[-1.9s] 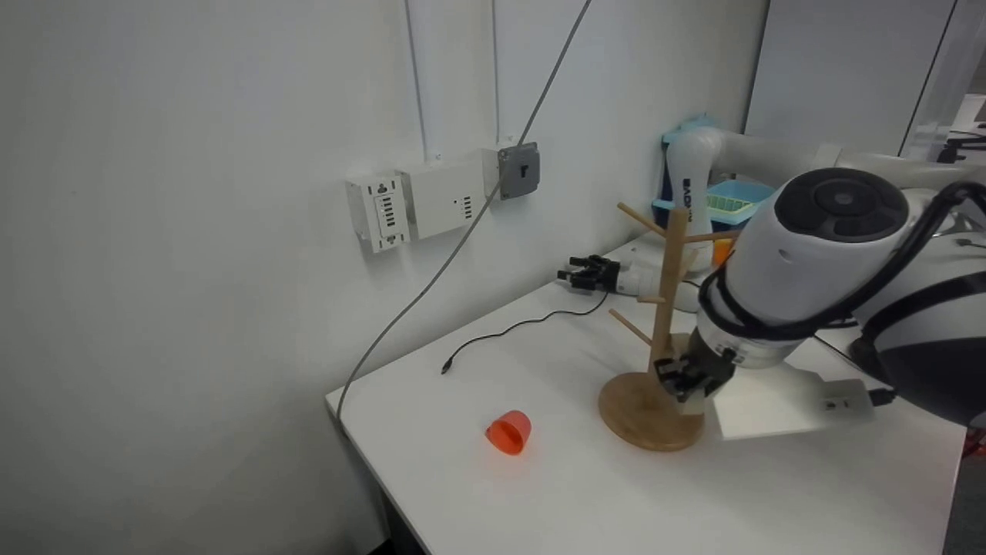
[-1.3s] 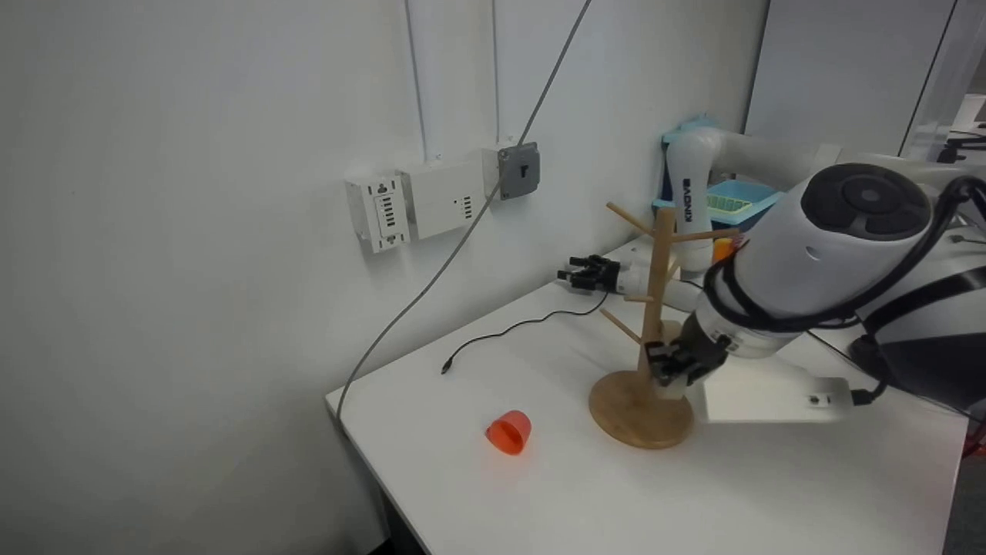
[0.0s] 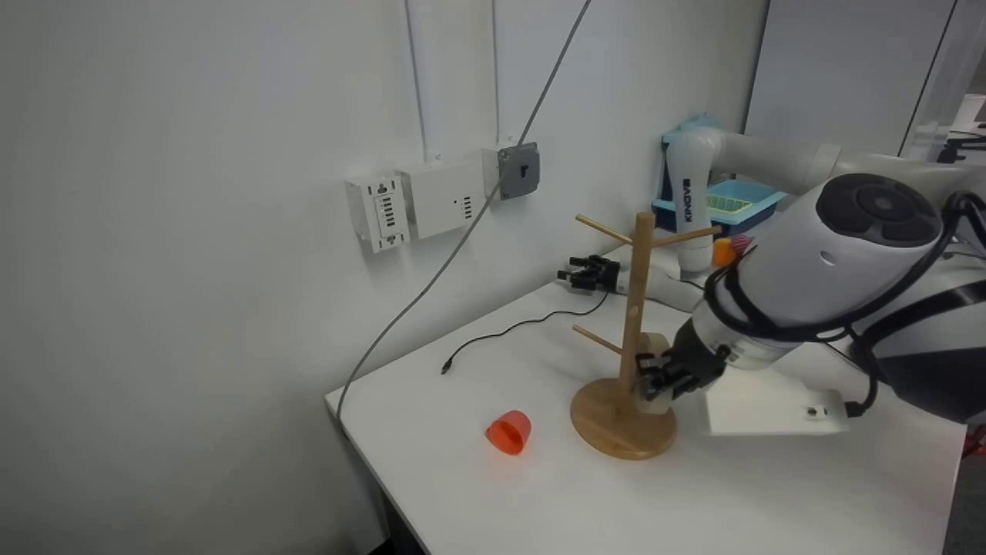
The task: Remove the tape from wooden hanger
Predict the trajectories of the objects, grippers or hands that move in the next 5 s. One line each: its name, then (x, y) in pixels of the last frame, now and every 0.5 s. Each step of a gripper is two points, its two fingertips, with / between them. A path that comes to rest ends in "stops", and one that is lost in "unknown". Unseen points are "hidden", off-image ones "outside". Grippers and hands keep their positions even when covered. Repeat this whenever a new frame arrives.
beige tape roll: (653, 373) (653, 373) (655, 373) (668, 371) (681, 370) (694, 367) (706, 361) (717, 355) (730, 350) (745, 355) (758, 354)
gripper: (668, 393)/(649, 394) (668, 393)/(649, 394) (668, 393)/(649, 393) (671, 392)/(652, 392) (688, 374)/(668, 374) (717, 389)/(697, 389) (730, 366)/(710, 366) (736, 366)/(716, 366) (750, 374)/(728, 373) (764, 377)/(741, 374) (771, 383)/(748, 378)

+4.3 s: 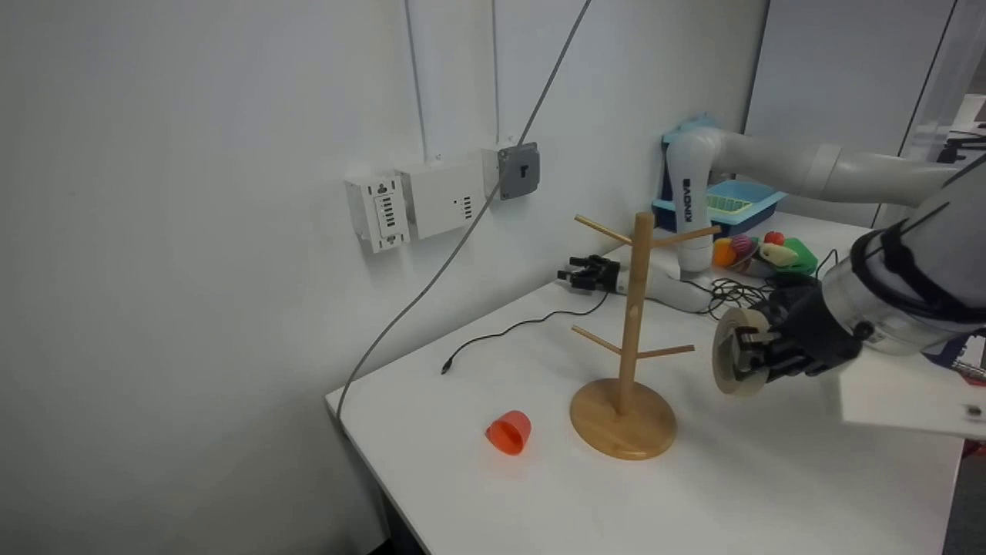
beige tape roll: (741, 351) (753, 362) (770, 334) (786, 313) (817, 351) (812, 384) hidden hidden (767, 379) (761, 374) (749, 368)
gripper: (760, 375)/(738, 373) (769, 385)/(746, 381) (776, 353)/(752, 346) (790, 337)/(766, 328) (818, 378)/(794, 370) (825, 413)/(801, 405) (798, 418)/(743, 400) (776, 399)/(718, 381) (784, 383)/(724, 364) (815, 379)/(751, 358) (817, 363)/(753, 342)

